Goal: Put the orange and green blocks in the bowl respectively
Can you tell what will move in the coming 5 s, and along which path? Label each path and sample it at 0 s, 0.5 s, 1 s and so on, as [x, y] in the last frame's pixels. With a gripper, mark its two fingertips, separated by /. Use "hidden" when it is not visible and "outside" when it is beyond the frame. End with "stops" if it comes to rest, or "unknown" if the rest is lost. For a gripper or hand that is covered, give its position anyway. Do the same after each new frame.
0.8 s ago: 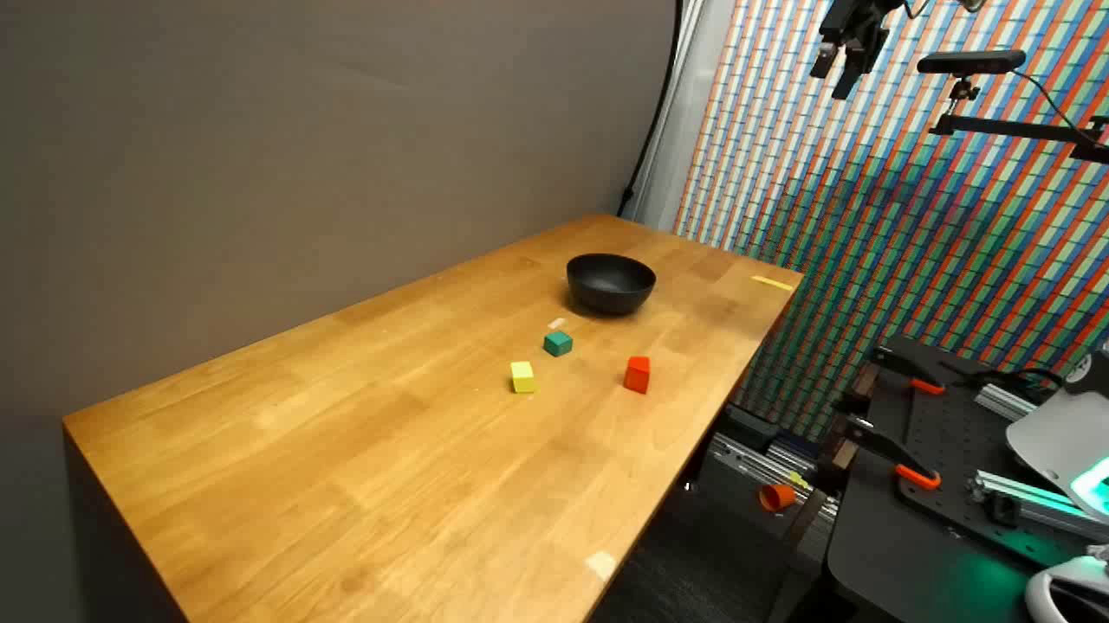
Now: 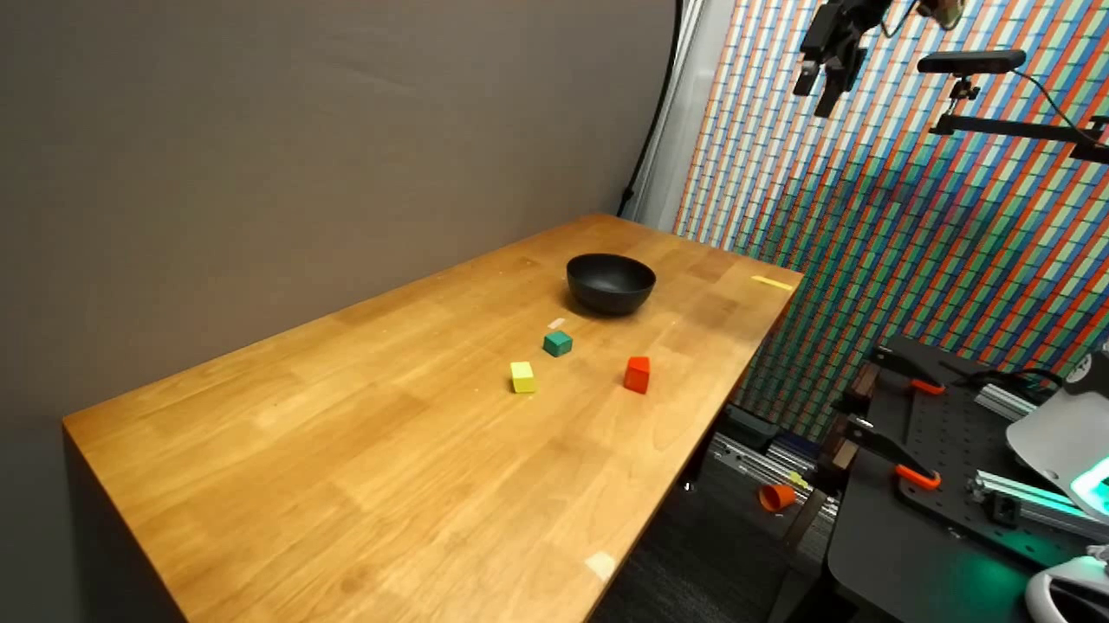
orange block: [638, 374] [638, 374] [638, 374] [638, 374] [638, 374] [638, 374] [637, 368] [635, 346] [631, 291] [615, 285] [606, 292]
gripper: [818, 120]/[799, 101] [733, 227]/[718, 213] [702, 324]/[697, 335] [681, 352]/[686, 376] [659, 352]/[671, 384] [642, 349]/[655, 383] [629, 350]/[639, 380] [629, 365]/[633, 379] [620, 284]/[621, 297] [619, 229]/[618, 246] [623, 242]/[617, 264]

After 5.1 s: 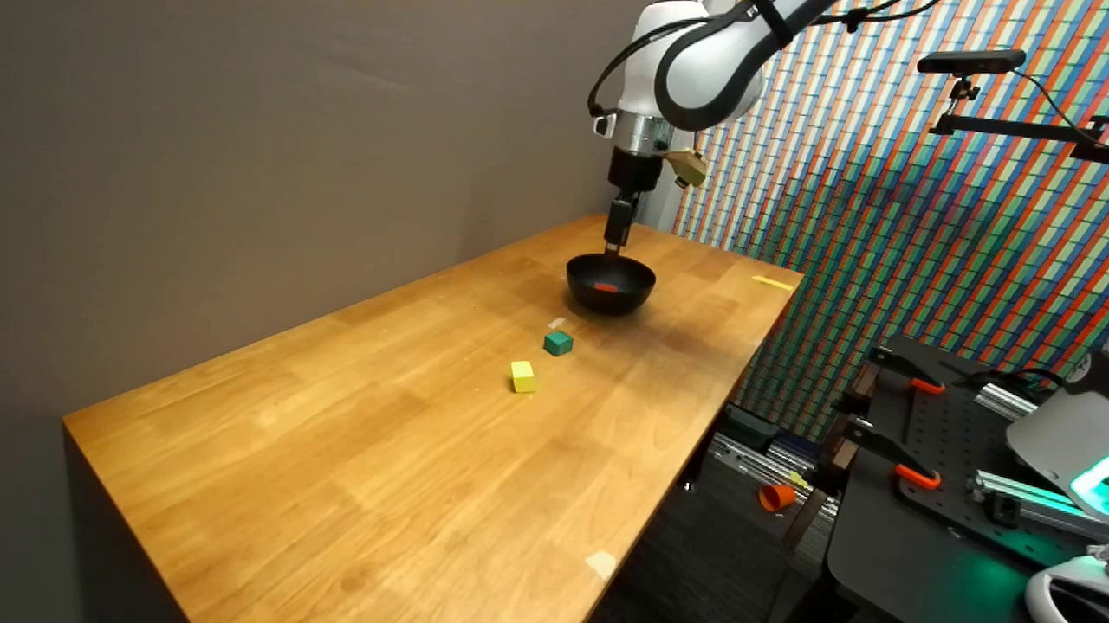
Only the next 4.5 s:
green block: [558, 343] [558, 343] [558, 343] [558, 343] [558, 343] [558, 340] [567, 308] [584, 258] [611, 279] [619, 284]
gripper: [619, 246]/[610, 263] [598, 273]/[578, 275] [594, 332]/[574, 337] [577, 343]/[561, 358] [565, 336]/[554, 357] [557, 336]/[550, 352] [566, 307]/[559, 317] [585, 257]/[578, 266] [609, 237]/[596, 252] [641, 232]/[622, 242]

